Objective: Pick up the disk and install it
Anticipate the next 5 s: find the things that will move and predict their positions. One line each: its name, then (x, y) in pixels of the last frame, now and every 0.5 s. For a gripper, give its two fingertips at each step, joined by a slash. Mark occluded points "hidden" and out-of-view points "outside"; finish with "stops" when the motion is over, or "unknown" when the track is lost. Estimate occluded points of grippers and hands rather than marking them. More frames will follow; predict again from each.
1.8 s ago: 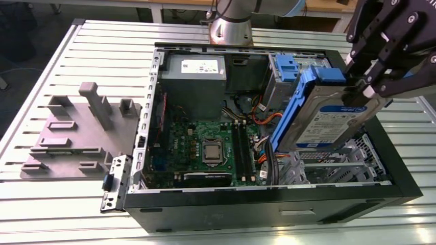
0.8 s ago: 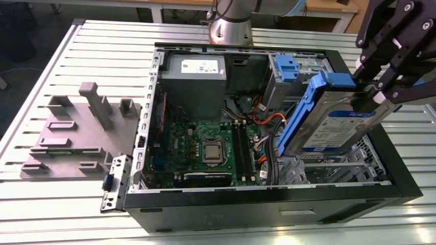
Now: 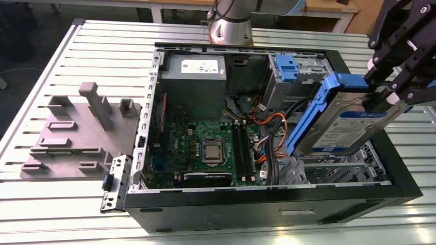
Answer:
hard disk in blue caddy: (348, 117) (351, 117) (354, 117) (357, 118) (361, 118) (363, 118) (364, 119) (366, 120) (367, 122) (365, 123) (364, 125)
gripper: (364, 90)/(374, 106) (371, 90)/(380, 106) (375, 90)/(386, 107) (378, 91)/(388, 107) (379, 91)/(389, 107) (379, 91)/(389, 107) (377, 92)/(387, 109) (381, 94)/(391, 110) (385, 95)/(395, 111) (384, 98)/(394, 113) (382, 100)/(392, 115)

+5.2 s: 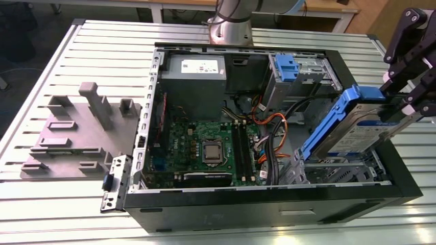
hard disk in blue caddy: (363, 125) (362, 126) (360, 127) (357, 130) (353, 133) (349, 137) (346, 140) (343, 143) (340, 146) (338, 149) (335, 151)
gripper: (381, 99)/(391, 115) (380, 99)/(389, 114) (378, 101)/(387, 116) (375, 104)/(384, 120) (371, 109)/(379, 124) (367, 113)/(375, 128) (364, 117)/(372, 132) (360, 121)/(368, 136) (357, 125)/(365, 140) (354, 129)/(361, 143) (351, 132)/(358, 146)

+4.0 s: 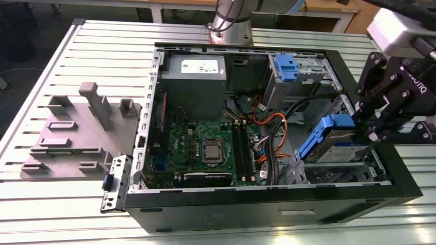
hard disk in blue caddy: (340, 146) (338, 149) (335, 151) (333, 153) (331, 155) (327, 159) (324, 163) (320, 167) stops
gripper: (357, 125)/(365, 140) (354, 129)/(361, 143) (351, 132)/(358, 146) (349, 136)/(355, 150) (346, 138)/(353, 152) (346, 138)/(353, 152) (346, 136)/(354, 154) (345, 135)/(355, 156) stops

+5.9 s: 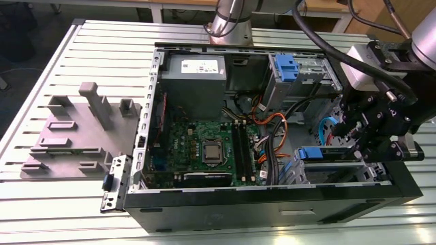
gripper: (344, 136)/(354, 157) (346, 133)/(356, 154) (348, 131)/(358, 153) (348, 130)/(358, 152) (347, 128)/(358, 150) (347, 125)/(358, 146) (345, 121)/(355, 142) (343, 120)/(353, 140) (342, 122)/(351, 142) stops

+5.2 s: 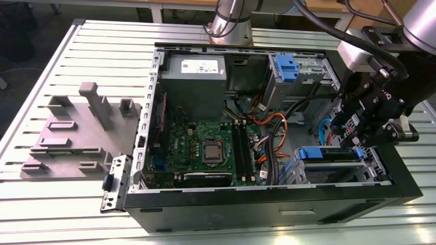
gripper: (342, 125)/(352, 145) (342, 126)/(351, 144) (344, 131)/(348, 140) (345, 134)/(347, 137) (345, 134)/(347, 137) (344, 135)/(345, 139) (345, 138)/(346, 141) (344, 140)/(345, 143) (342, 142)/(344, 145) stops

